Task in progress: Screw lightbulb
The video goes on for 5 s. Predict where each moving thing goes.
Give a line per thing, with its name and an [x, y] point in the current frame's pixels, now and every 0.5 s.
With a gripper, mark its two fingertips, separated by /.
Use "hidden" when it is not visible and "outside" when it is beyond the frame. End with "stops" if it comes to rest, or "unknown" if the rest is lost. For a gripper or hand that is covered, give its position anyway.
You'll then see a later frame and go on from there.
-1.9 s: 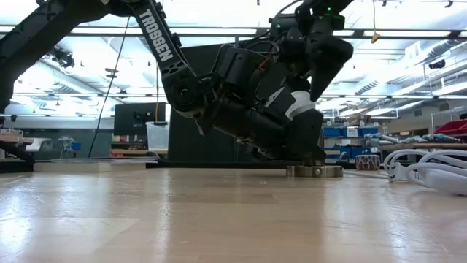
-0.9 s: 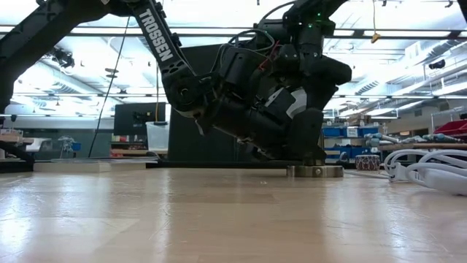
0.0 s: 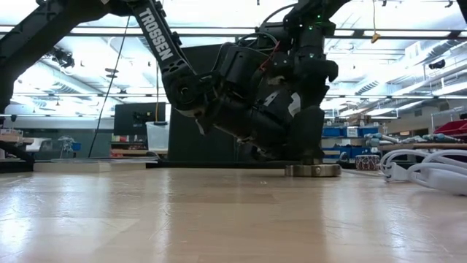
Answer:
robot's right gripper: [306, 126]/[299, 131] [304, 128]/[303, 131] [303, 127]/[309, 131] [305, 123]/[310, 131] [323, 107]/[316, 116] [323, 109]/[302, 115] [323, 117]/[292, 118] [312, 123]/[280, 121] [310, 126]/[285, 125] [310, 125]/[287, 125] [308, 124]/[290, 126]

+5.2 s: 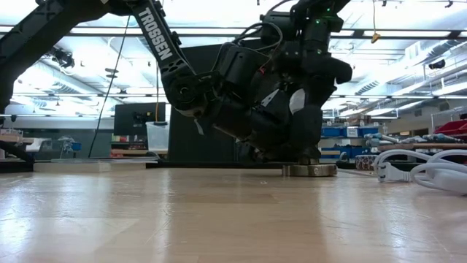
robot's right gripper: [306, 123]/[292, 126] [303, 122]/[297, 127] [298, 123]/[306, 128] [294, 123]/[308, 128] [301, 120]/[304, 129] [318, 126]/[296, 128] [312, 126]/[289, 126] [315, 131]/[287, 131] [312, 132]/[289, 131] [310, 132]/[293, 132] [304, 131]/[299, 133]

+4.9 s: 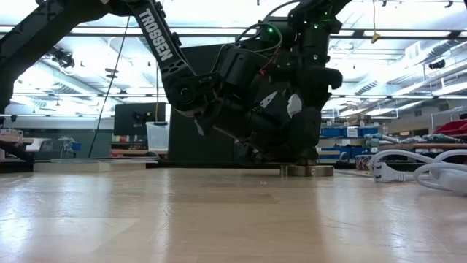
robot's right gripper: [305, 131]/[298, 132] [299, 128]/[307, 134] [304, 128]/[311, 134] [322, 126]/[304, 133] [326, 128]/[297, 131] [326, 127]/[296, 128] [323, 126]/[294, 124] [320, 116]/[289, 114] [320, 129]/[288, 125] stops

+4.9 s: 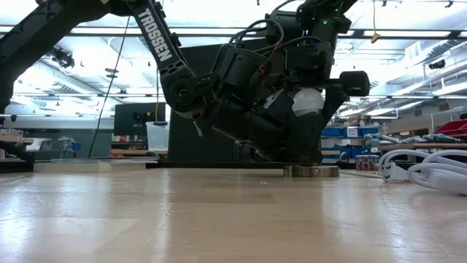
robot's right gripper: [320, 131]/[289, 127] [319, 130]/[296, 129] [318, 129]/[298, 130] [313, 126]/[305, 131] [313, 126]/[315, 132] [312, 117]/[309, 129] [323, 102]/[297, 109] [318, 107]/[288, 109] [346, 115]/[317, 122] [336, 116]/[315, 125] [377, 93]/[347, 113]

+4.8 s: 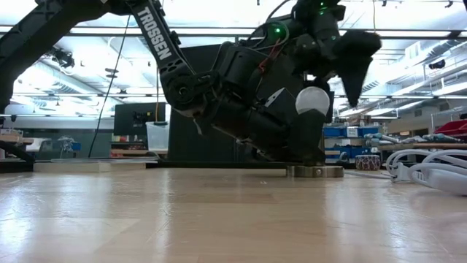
robot's right gripper: [356, 105]/[331, 122] [333, 102]/[314, 113] [341, 100]/[317, 113] [328, 99]/[309, 109] [335, 101]/[310, 112] [333, 102]/[313, 112] [323, 107]/[300, 119] [355, 98]/[332, 118] [325, 109]/[312, 125] [333, 120]/[320, 131] [330, 109]/[316, 121]

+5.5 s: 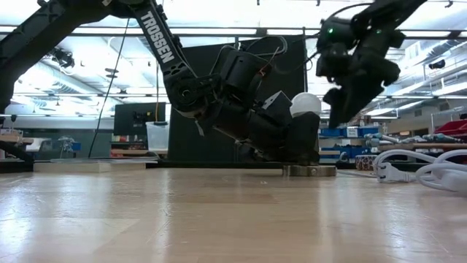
white lightbulb: [306, 113] [308, 112] [313, 111] stops
robot's left gripper: [304, 169]/[317, 168] [306, 169]/[319, 168] [306, 169]/[319, 168] [300, 169]/[313, 168] [309, 169]/[321, 169] stops
robot's right gripper: [343, 122]/[330, 129] [322, 114]/[302, 122] [332, 117]/[309, 126] [352, 116]/[333, 127] [332, 116]/[311, 125] [324, 114]/[298, 121] [321, 113]/[291, 117] [326, 115]/[298, 119] [351, 110]/[327, 122] [345, 127]/[329, 140] [305, 119]/[292, 128]

